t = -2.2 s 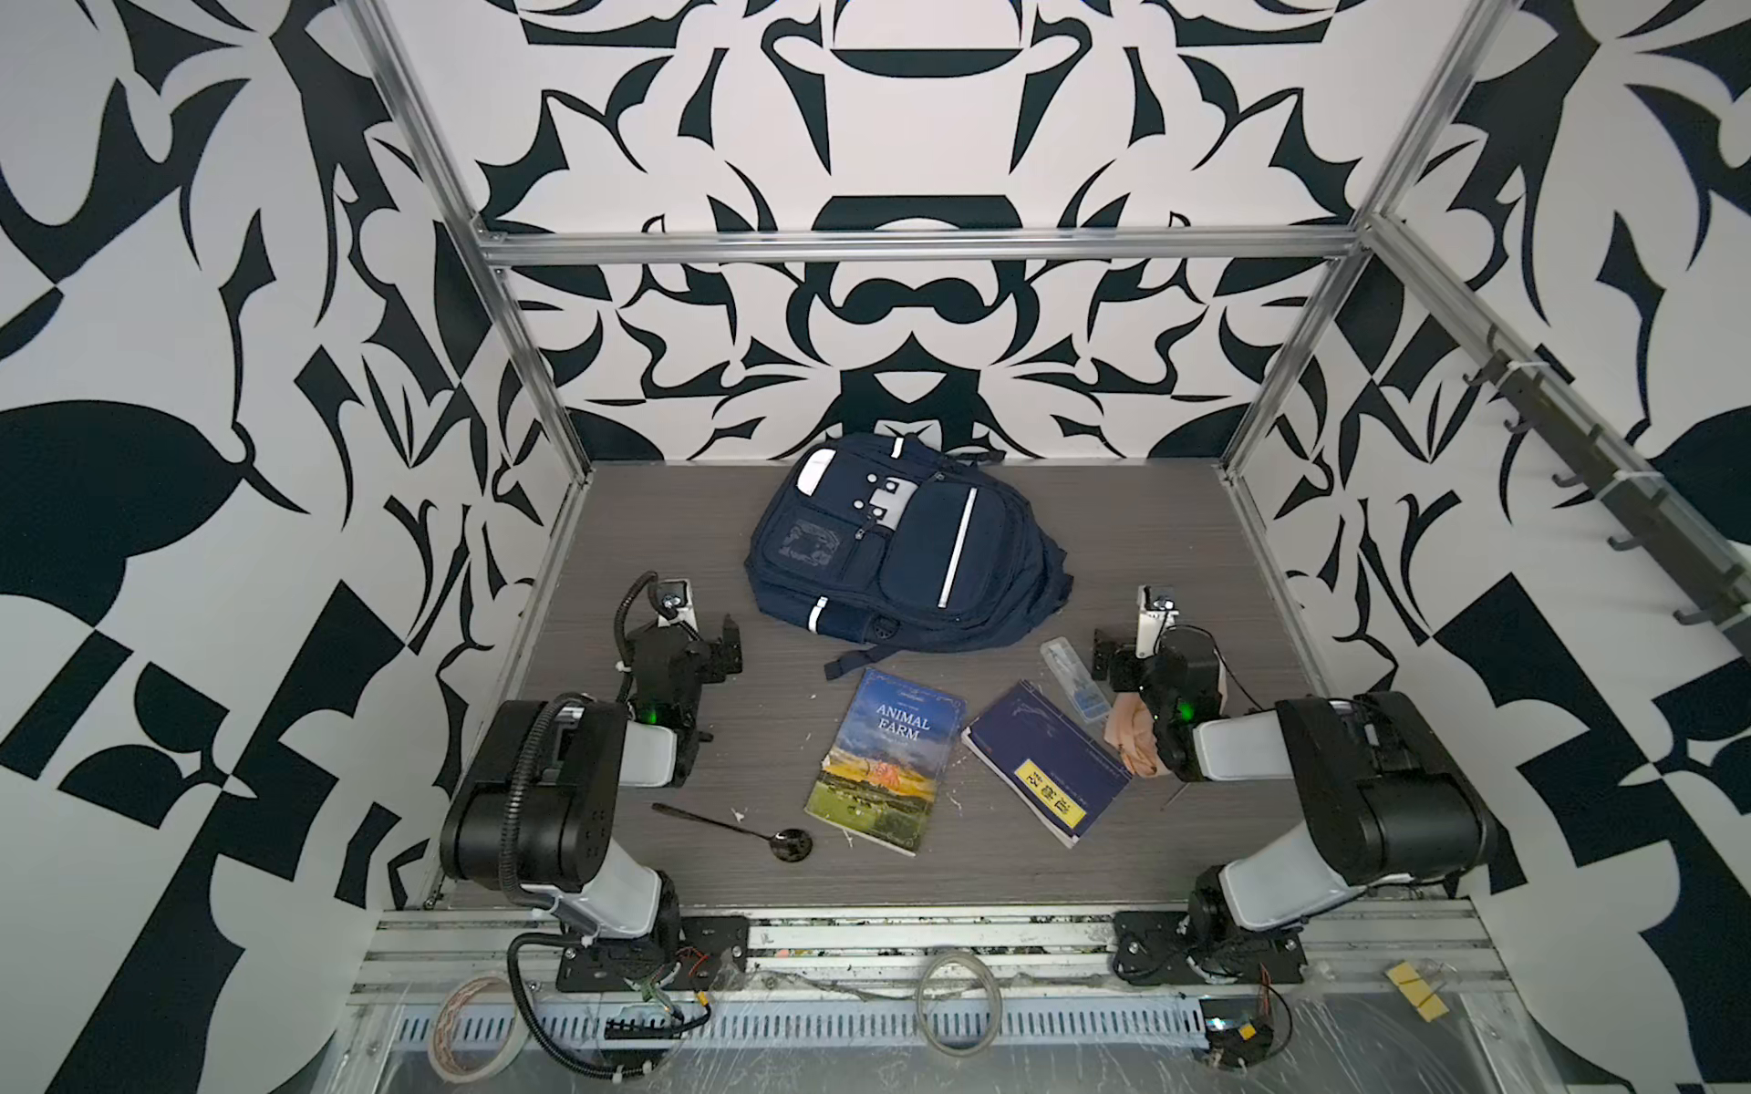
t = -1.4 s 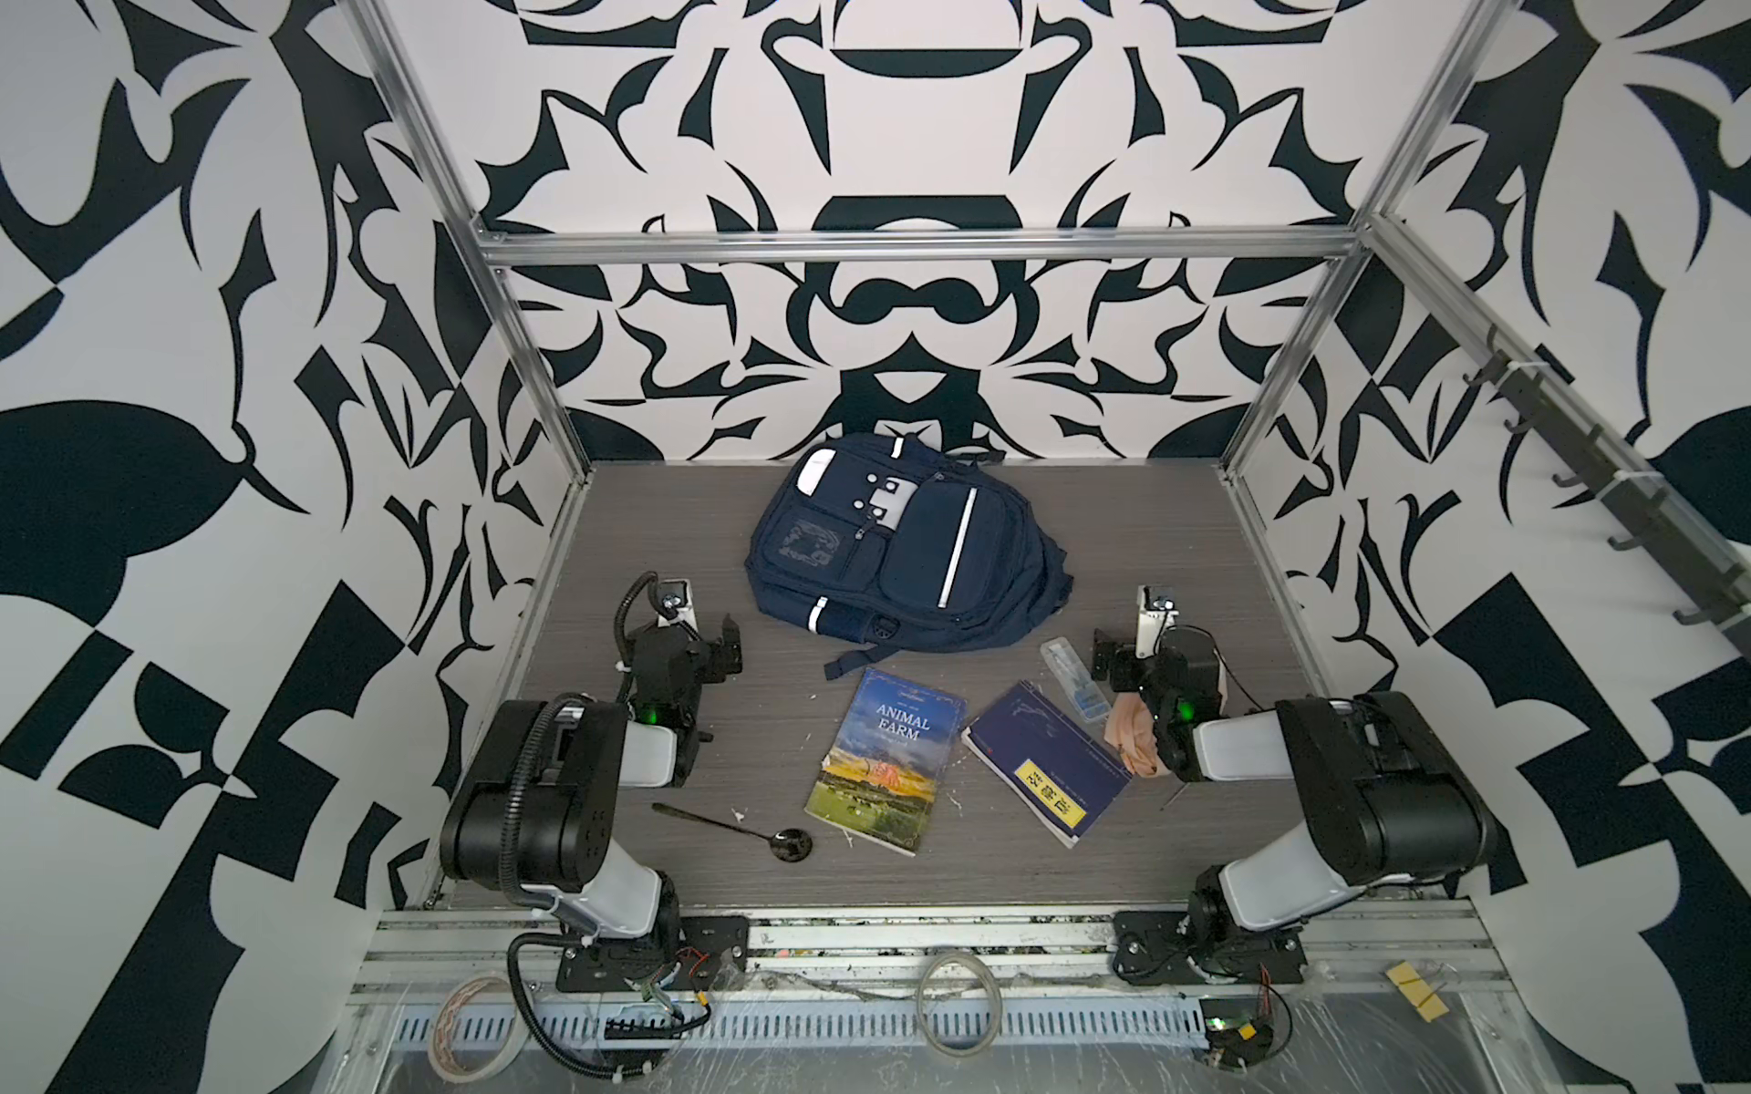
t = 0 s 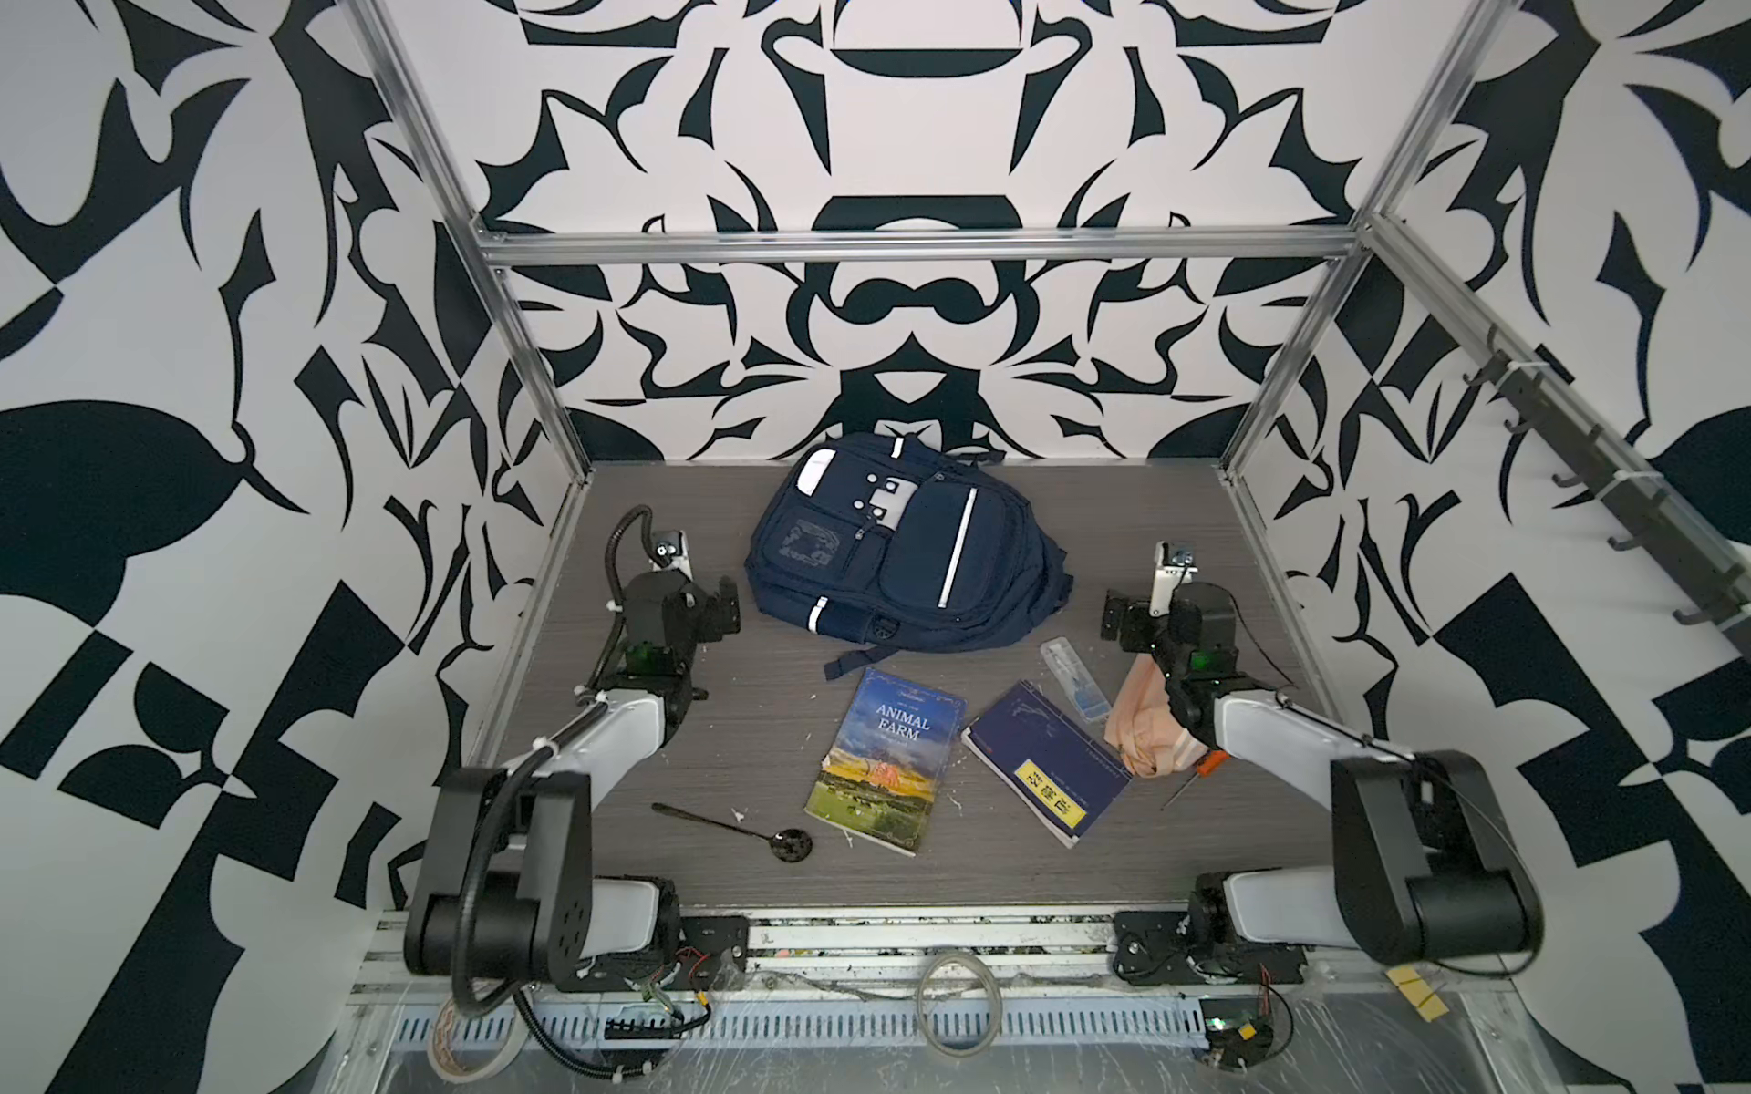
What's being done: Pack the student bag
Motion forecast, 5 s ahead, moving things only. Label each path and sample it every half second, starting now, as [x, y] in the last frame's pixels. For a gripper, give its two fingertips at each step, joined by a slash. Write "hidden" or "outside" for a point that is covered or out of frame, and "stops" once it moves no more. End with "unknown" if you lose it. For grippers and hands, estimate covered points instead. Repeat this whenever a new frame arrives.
navy blue backpack: [903, 547] [903, 547] [903, 547] [896, 547] [876, 560] [873, 592] [875, 614] [865, 612] [861, 608] [869, 629] [874, 662]
left gripper: [725, 583]/[736, 604] [873, 599]/[870, 626] [906, 593]/[899, 617] [918, 587]/[909, 608] [867, 574]/[859, 593] [848, 588]/[840, 607] [911, 622]/[899, 638] [978, 653]/[961, 662] [962, 670]/[948, 674] [924, 669]/[911, 674] [867, 665]/[856, 673]
right gripper: [1108, 599]/[1105, 624] [1092, 561]/[1086, 583] [1055, 557]/[1057, 579] [1030, 568]/[1035, 585] [984, 590]/[989, 602] [970, 622]/[974, 637] [1003, 617]/[1014, 632] [1036, 574]/[1061, 584] [1041, 573]/[1066, 585] [1038, 563]/[1061, 578] [1022, 577]/[1038, 592]

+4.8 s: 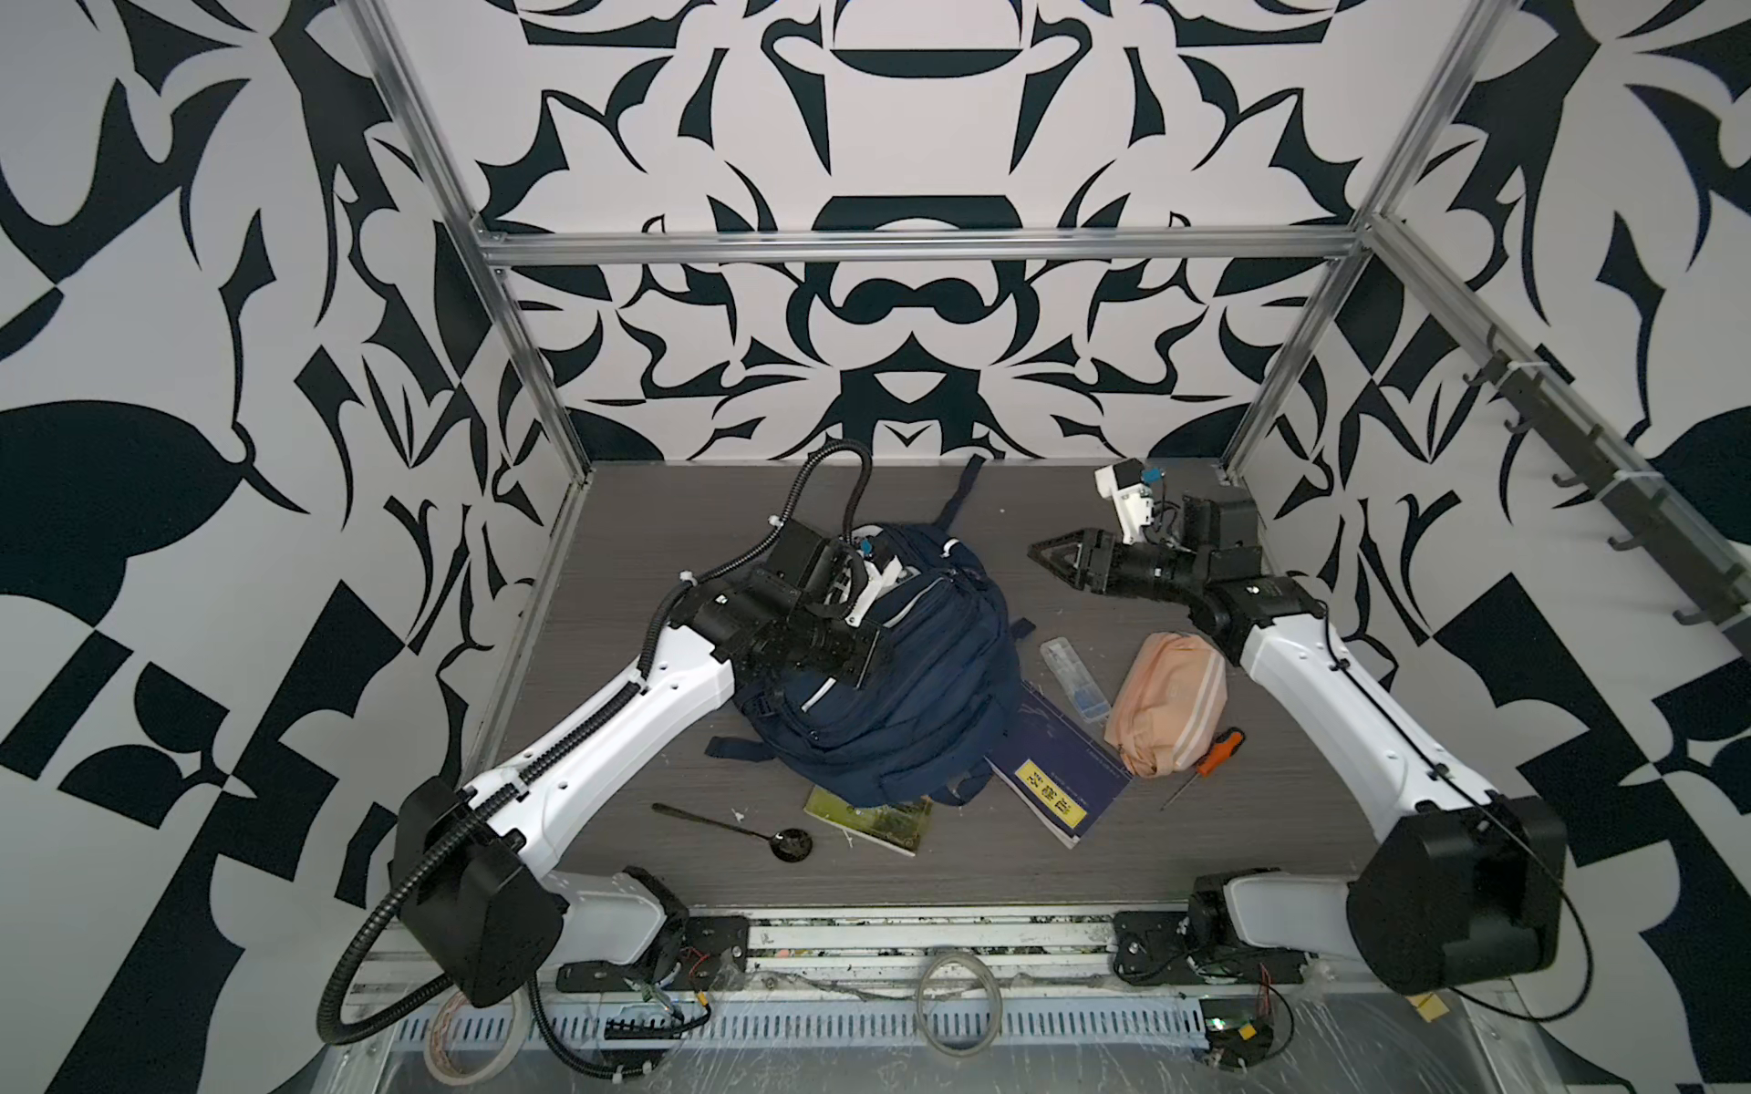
navy blue backpack: [884, 665] [859, 659] [846, 669] [834, 666] [841, 660] [862, 652] [878, 646] [872, 647] [870, 637] [866, 637] [886, 633]
left gripper: [881, 676]/[870, 684] [845, 648]/[835, 656] [858, 664]/[847, 672] [848, 655]/[837, 665] [848, 658]/[835, 669] [855, 669]/[841, 682] [883, 678]/[867, 693] [982, 678]/[969, 685] [942, 688]/[931, 690] [928, 654]/[917, 659] [893, 600]/[882, 606]
right gripper: [1032, 550]/[1048, 566] [1007, 618]/[1023, 632] [968, 613]/[982, 637] [941, 601]/[956, 624] [952, 614]/[970, 635] [989, 644]/[1009, 664] [1027, 664]/[1049, 683] [1072, 640]/[1094, 662] [1070, 639]/[1094, 664] [1070, 653]/[1094, 677] [1057, 648]/[1080, 671]

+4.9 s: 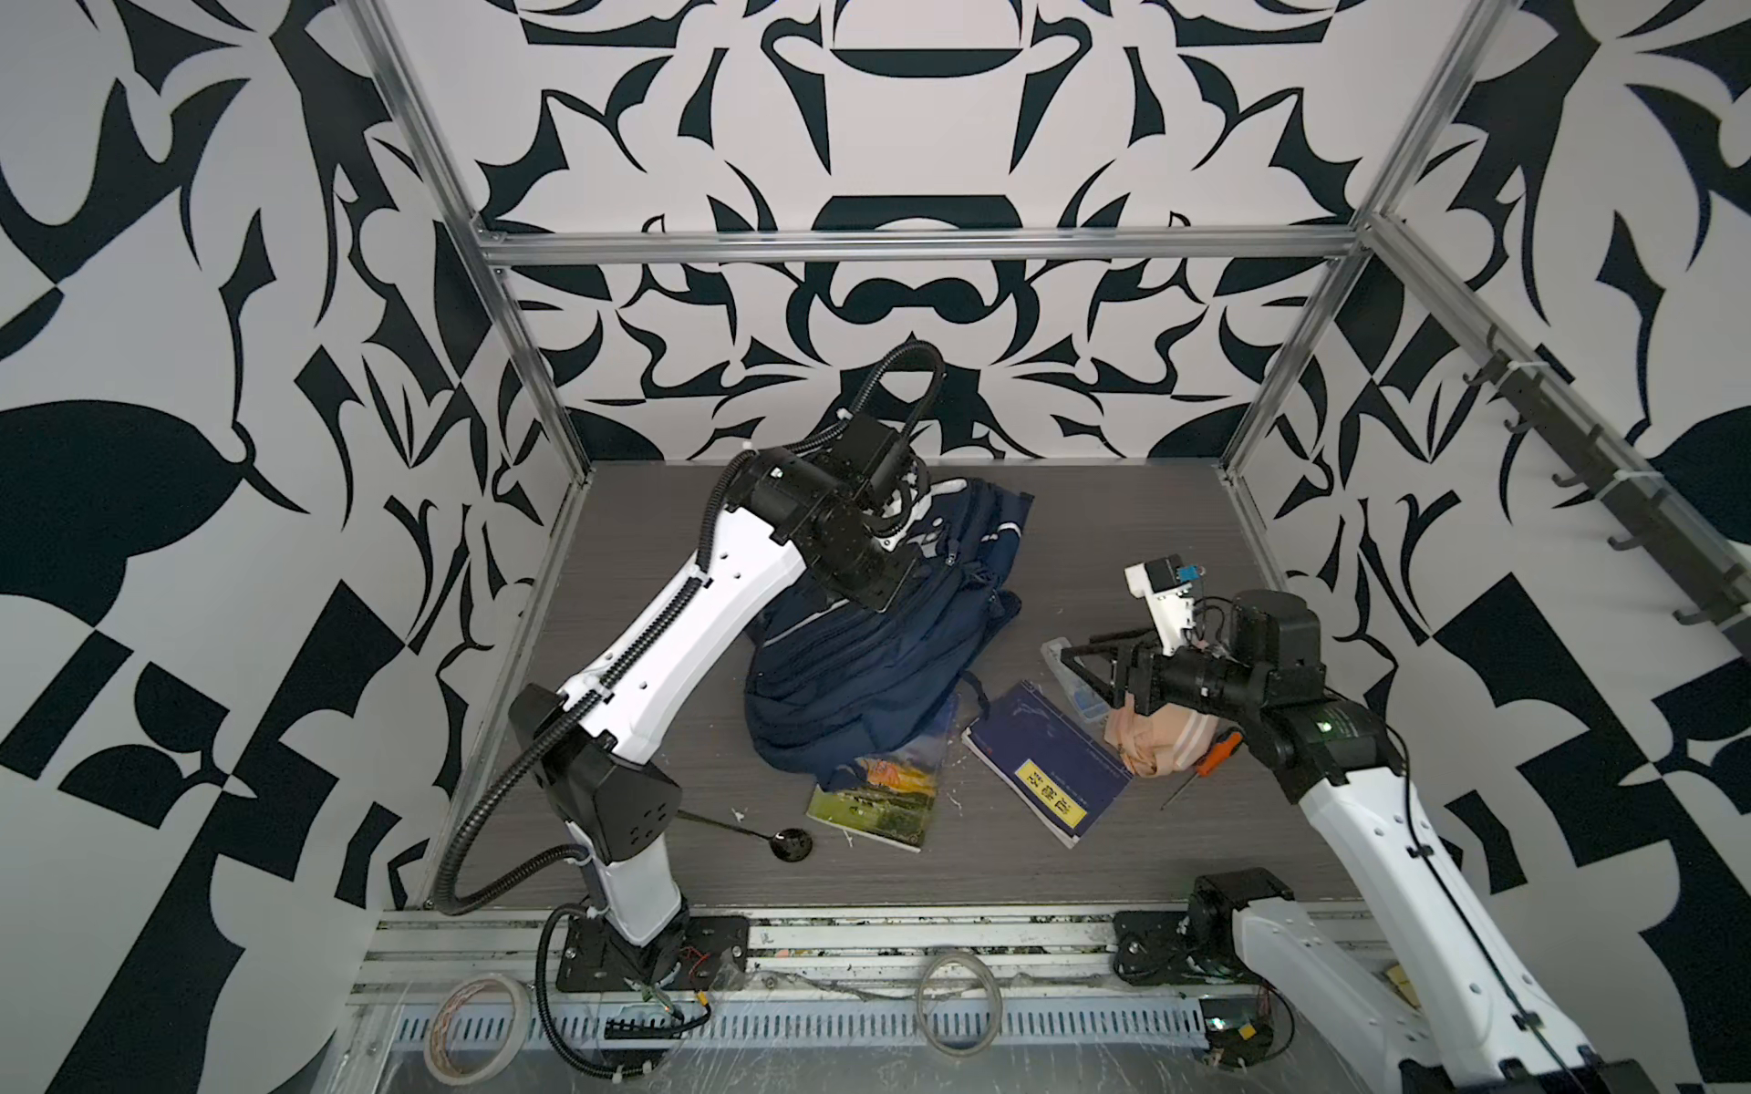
navy blue backpack: [878, 629] [916, 648] [916, 643] [919, 640] [923, 638] [927, 637] [919, 632] [914, 627] [916, 620] [927, 642] [941, 646]
left gripper: [892, 602]/[881, 607] [897, 593]/[886, 602] [895, 583]/[884, 591] [900, 580]/[889, 588] [904, 576]/[893, 584] [906, 574]/[895, 583] [899, 564]/[888, 572] [897, 560]/[886, 568] [906, 567]/[895, 576] [906, 554]/[900, 564] [842, 558]/[837, 569]
right gripper: [1061, 651]/[1086, 676] [1037, 635]/[1053, 654] [1037, 629]/[1056, 648] [1037, 629]/[1048, 646] [1033, 627]/[1040, 640] [1034, 622]/[1039, 633] [1022, 634]/[1028, 644] [999, 656]/[1004, 664] [958, 681]/[963, 690] [1015, 700]/[1021, 708] [1055, 694]/[1061, 702]

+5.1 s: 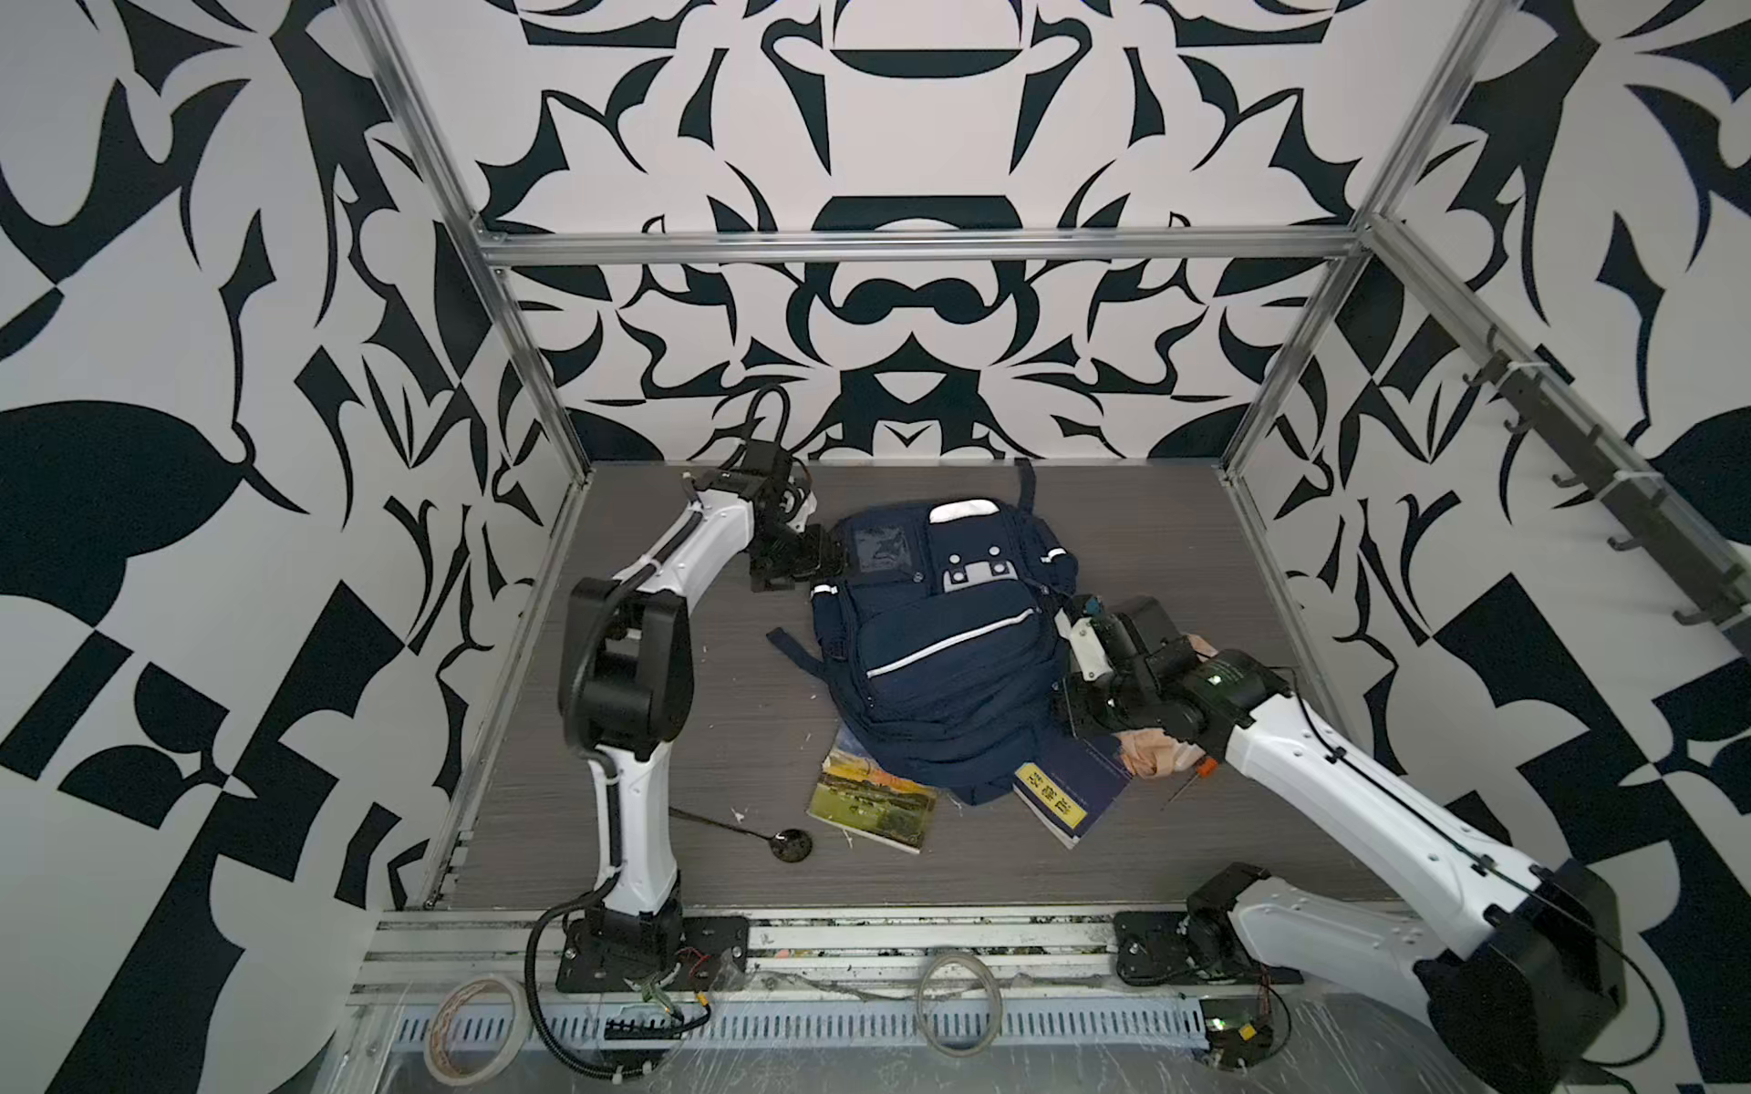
navy blue backpack: [944, 645] [949, 643] [889, 643] [881, 654] [891, 645] [889, 643] [886, 635] [900, 613] [899, 606] [882, 603] [880, 600]
left gripper: [826, 561]/[821, 572] [823, 572]/[815, 583] [747, 596]/[739, 607] [747, 580]/[739, 593] [835, 615]/[823, 638] [960, 676]/[944, 686] [968, 667]/[955, 678] [947, 583]/[936, 591] [929, 569]/[918, 577] stops
right gripper: [1061, 692]/[1067, 700] [1067, 684]/[1072, 692] [1034, 681]/[1040, 689] [1007, 695]/[1012, 703] [1035, 683]/[1040, 692] [1037, 676]/[1042, 684] [1037, 665]/[1042, 673] [1032, 686]/[1037, 695] [982, 703]/[988, 712] [996, 678]/[1001, 686] [996, 671]/[1002, 679]

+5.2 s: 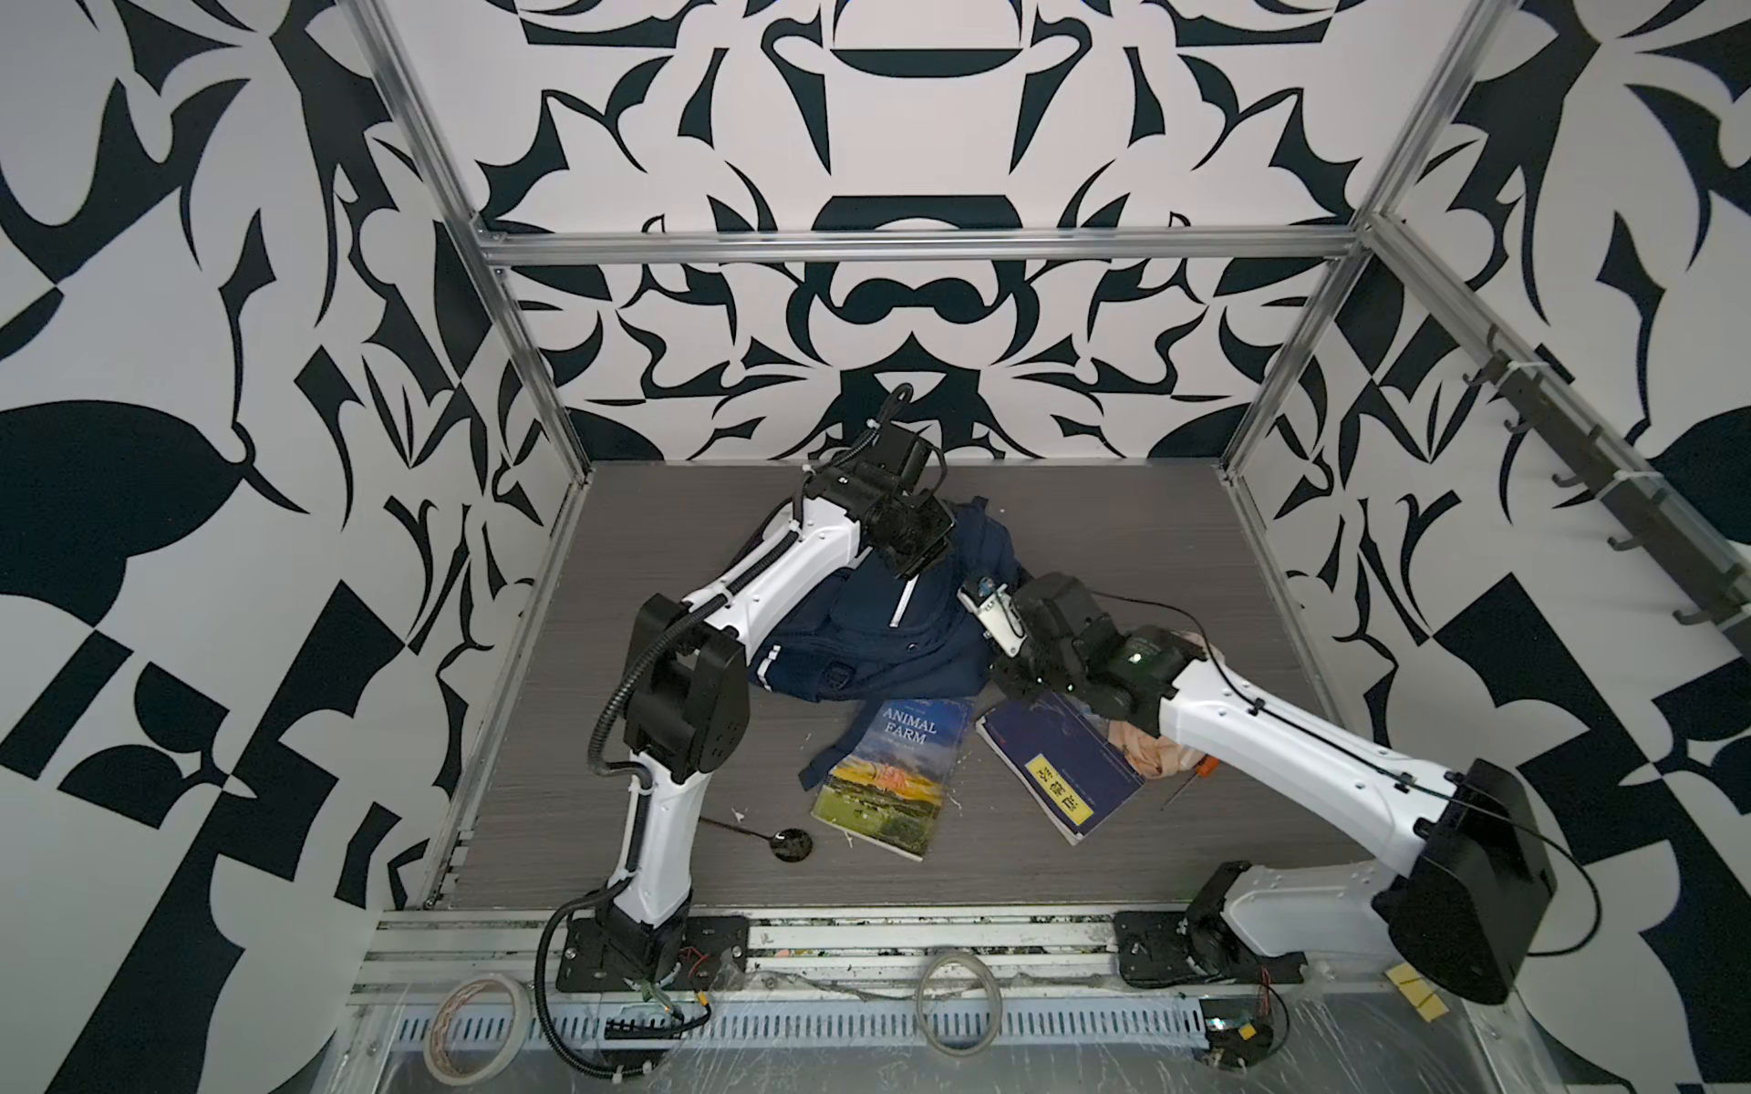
navy blue backpack: [884, 599] [886, 598] [889, 595] [886, 591] [878, 583] [866, 571] [838, 568] stops
left gripper: [928, 561]/[916, 569] [934, 565]/[923, 573] [940, 559]/[929, 567] [946, 556]/[935, 564] [928, 543]/[917, 552] [886, 502]/[878, 510] [866, 486]/[857, 496] [861, 559]/[846, 581] [862, 656]/[847, 673] [869, 732]/[855, 742] [891, 712]/[876, 721]
right gripper: [993, 673]/[999, 681] [960, 717]/[966, 725] [912, 729]/[918, 737] [862, 728]/[868, 736] [856, 727]/[868, 740] [915, 722]/[937, 746] [974, 713]/[988, 735] [955, 721]/[969, 738] [939, 723]/[953, 737] [932, 721]/[946, 733] [953, 705]/[970, 719]

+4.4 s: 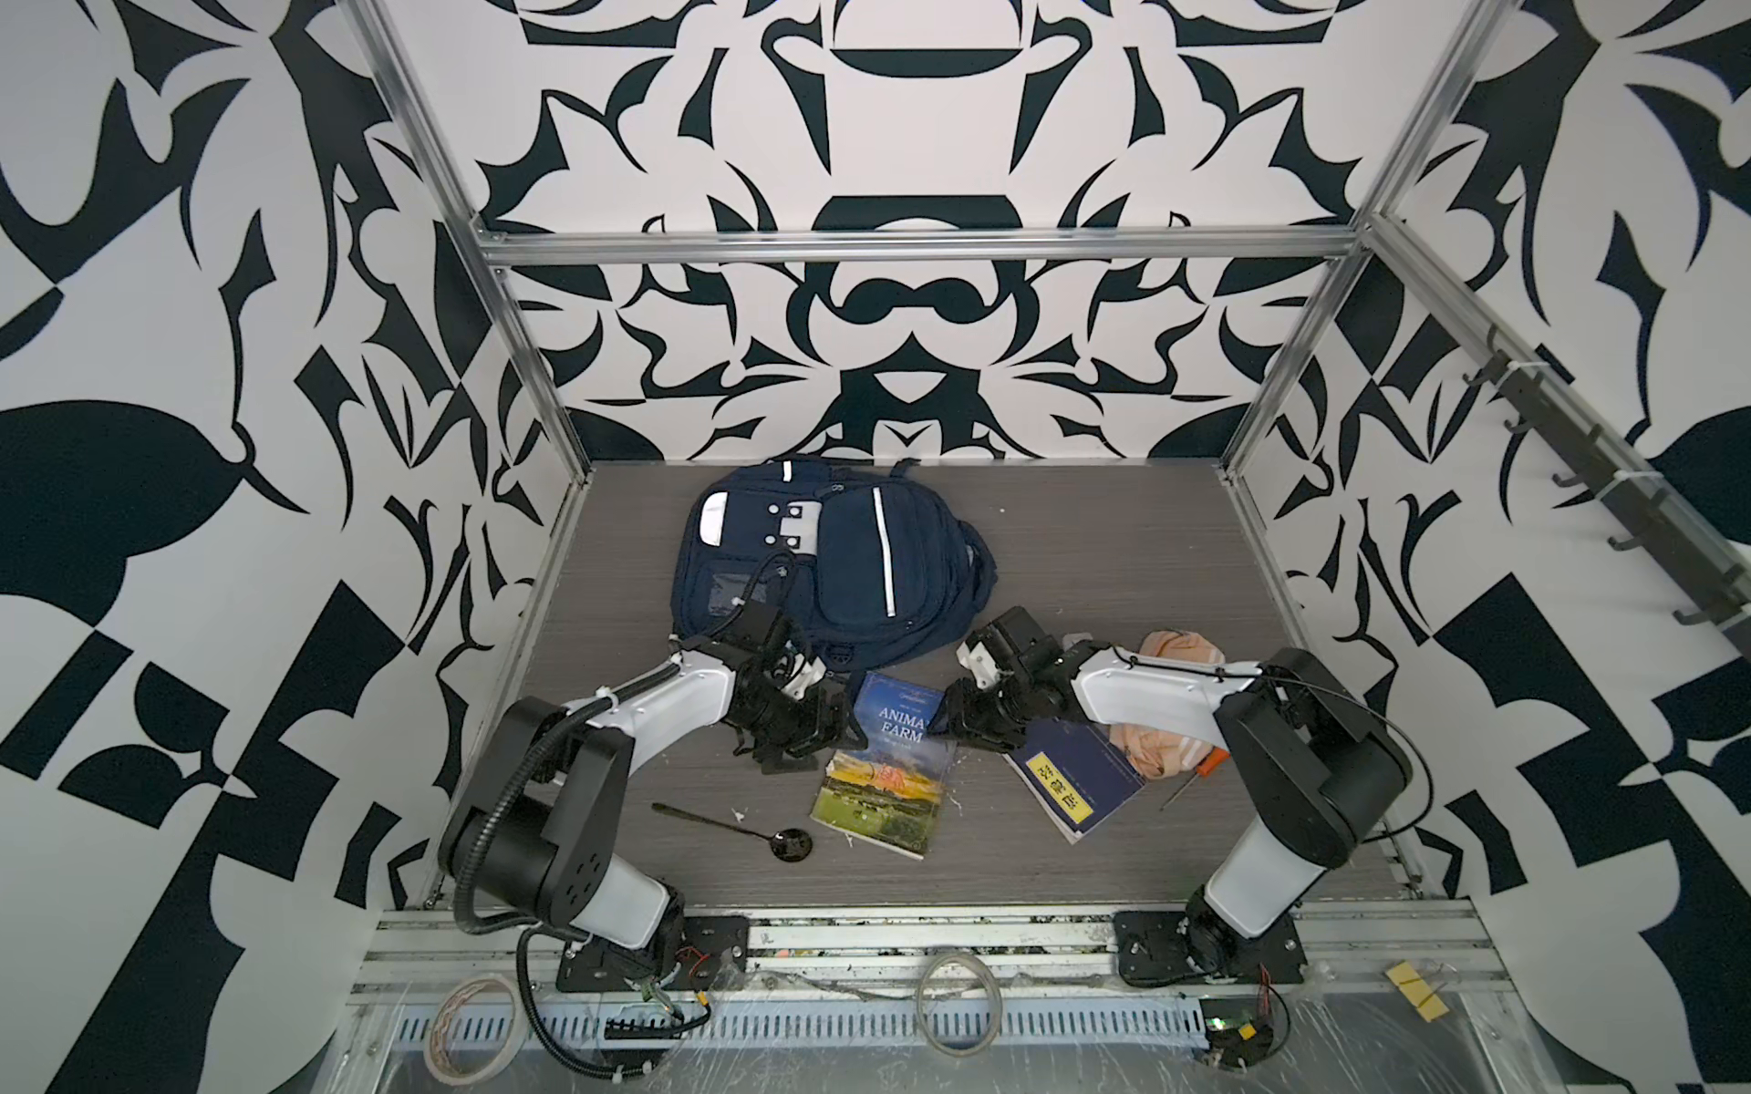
Animal Farm book: [889, 763] [902, 741] [914, 719] [931, 713] [934, 760] [941, 777] [964, 754] [1039, 686] [1130, 632] [1144, 629] [1141, 622]
left gripper: [865, 736]/[851, 747] [887, 716]/[872, 726] [909, 696]/[893, 705] [932, 691]/[916, 699] [938, 737]/[925, 740] [940, 753]/[926, 755] [947, 732]/[930, 735] [952, 650]/[933, 664] [980, 520]/[960, 536] [966, 580]/[952, 585] [931, 557]/[920, 563]
right gripper: [928, 725]/[941, 736] [949, 708]/[965, 722] [970, 691]/[990, 708] [999, 674]/[1021, 691] [978, 705]/[1000, 713] [971, 715]/[992, 720] [982, 712]/[1001, 715] [1056, 665]/[1071, 672] [1149, 624]/[1157, 640] stops

